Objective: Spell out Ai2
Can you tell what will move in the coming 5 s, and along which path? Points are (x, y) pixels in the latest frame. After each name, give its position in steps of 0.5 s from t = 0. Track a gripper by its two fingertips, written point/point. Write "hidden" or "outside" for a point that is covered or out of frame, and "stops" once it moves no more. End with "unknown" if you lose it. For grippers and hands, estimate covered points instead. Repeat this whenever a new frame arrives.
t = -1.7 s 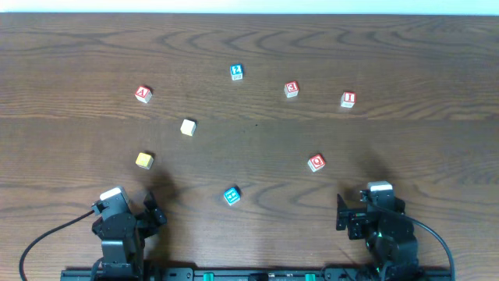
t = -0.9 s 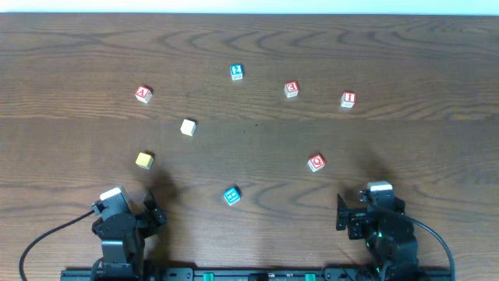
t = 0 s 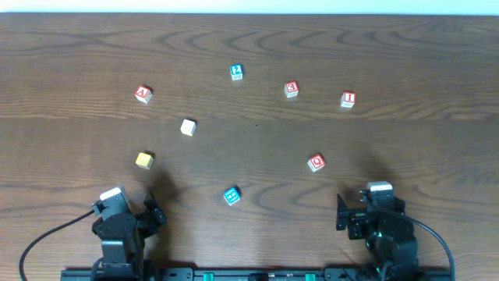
robot's right gripper: (340, 196)/(379, 191) (340, 196)/(379, 191) (340, 196)/(379, 191) (340, 195)/(379, 191) (344, 161)/(388, 154) (346, 147)/(393, 141) (348, 87)/(394, 84) (352, 35)/(392, 33) (338, 36)/(372, 42) (335, 72)/(367, 81) (331, 90)/(364, 97)

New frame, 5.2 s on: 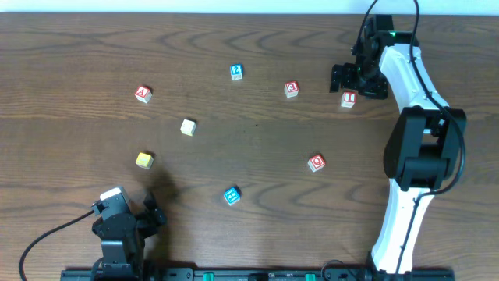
red letter I block: (348, 99) (348, 99) (348, 99) (348, 99) (349, 100) (351, 102) (322, 90) hidden hidden (253, 123) (253, 123)
robot's right gripper: (332, 89)/(365, 95) (335, 99)/(360, 104) (337, 100)/(358, 103) (341, 101)/(356, 104) (345, 105)/(356, 107) (346, 106)/(355, 107) (320, 94)/(329, 94) (247, 106)/(257, 104) (248, 114)/(258, 114) (248, 127)/(257, 128) (249, 130)/(258, 131)

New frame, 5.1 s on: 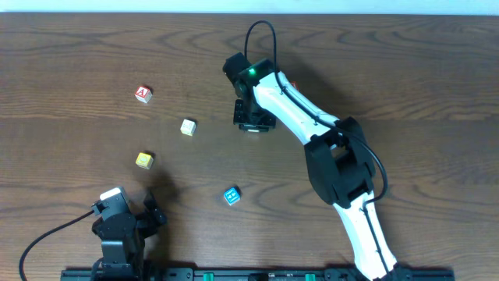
robot's right gripper: (249, 130)/(259, 131) (253, 129)/(262, 130) (255, 126)/(264, 127) (254, 126)/(265, 127) (252, 126)/(266, 127) (251, 123)/(268, 124) (245, 113)/(264, 112) (251, 99)/(271, 98) (241, 62)/(260, 60) (235, 64)/(252, 62) (226, 72)/(245, 67)

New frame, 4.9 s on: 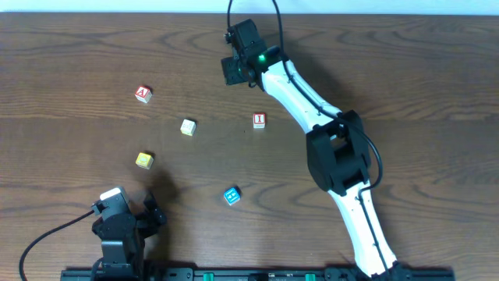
blue number 2 block: hidden hidden hidden hidden hidden hidden hidden hidden (253, 76) (267, 73) (272, 63)
robot's right gripper: (226, 72)/(244, 68) (226, 71)/(247, 65) (227, 73)/(246, 68) (229, 74)/(244, 70) (231, 74)/(243, 70) (232, 73)/(242, 71) (231, 68)/(240, 66) (234, 62)/(242, 60) (246, 72)/(254, 70) (261, 73)/(270, 71) (268, 62)/(276, 59)

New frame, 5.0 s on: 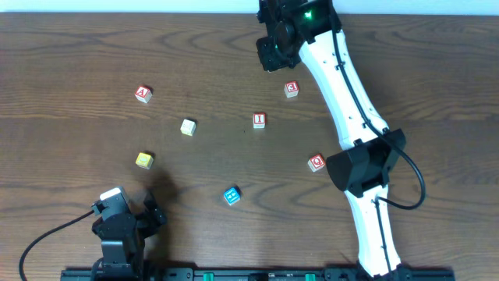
robot's right gripper: (268, 62)/(276, 59) (266, 65)/(275, 62) (279, 107)/(288, 105) (282, 122)/(290, 121) (274, 122)/(282, 121) (271, 117)/(279, 117) stops

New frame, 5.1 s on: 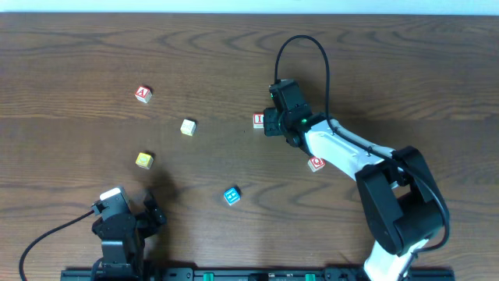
robot's right gripper: (268, 118)/(280, 117) (268, 116)/(280, 115) (269, 115)/(281, 114) (281, 112)/(281, 112) (287, 117)/(287, 117) (284, 120)/(284, 120) (281, 121)/(281, 121) (281, 118)/(281, 118) (280, 118)/(280, 118) (277, 117)/(277, 117) (285, 108)/(285, 108)

